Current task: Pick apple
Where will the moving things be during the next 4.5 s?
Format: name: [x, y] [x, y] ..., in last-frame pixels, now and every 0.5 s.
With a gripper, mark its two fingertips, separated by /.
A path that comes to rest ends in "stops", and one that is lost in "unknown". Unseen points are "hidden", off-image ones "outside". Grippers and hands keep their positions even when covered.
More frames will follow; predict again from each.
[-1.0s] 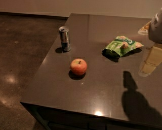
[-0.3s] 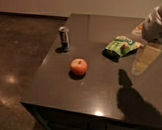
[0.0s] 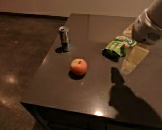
red apple: [79, 67] [79, 67] [79, 67] [79, 67] [79, 67] [79, 67] [78, 67] [79, 66] [82, 62] [85, 55]
robot gripper: [125, 72]/[125, 33] [107, 74]/[108, 36] [91, 79]/[93, 41] [84, 81]/[86, 45] [82, 81]/[83, 48] [82, 80]/[82, 51] [80, 76]/[80, 59] [81, 74]/[81, 58] [84, 71]/[84, 53] [88, 63]/[86, 45]

